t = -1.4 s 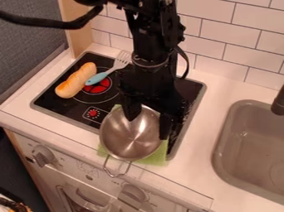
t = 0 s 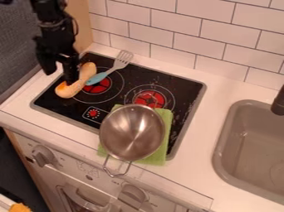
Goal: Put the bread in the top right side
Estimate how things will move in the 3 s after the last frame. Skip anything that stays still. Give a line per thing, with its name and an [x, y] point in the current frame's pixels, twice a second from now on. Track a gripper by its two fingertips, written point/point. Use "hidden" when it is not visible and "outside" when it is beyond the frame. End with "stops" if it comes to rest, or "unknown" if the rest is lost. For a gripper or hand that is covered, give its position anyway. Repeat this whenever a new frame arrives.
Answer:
toy bread loaf: [76, 81] [74, 79] [73, 79] [79, 65] [137, 62] [172, 76] [167, 83]
black robot gripper: [50, 73]/[71, 84] [49, 88]/[70, 96] [49, 92]/[68, 99] [58, 82]/[78, 86] [114, 78]/[138, 82] [149, 91]/[174, 95] [147, 92]/[174, 98]

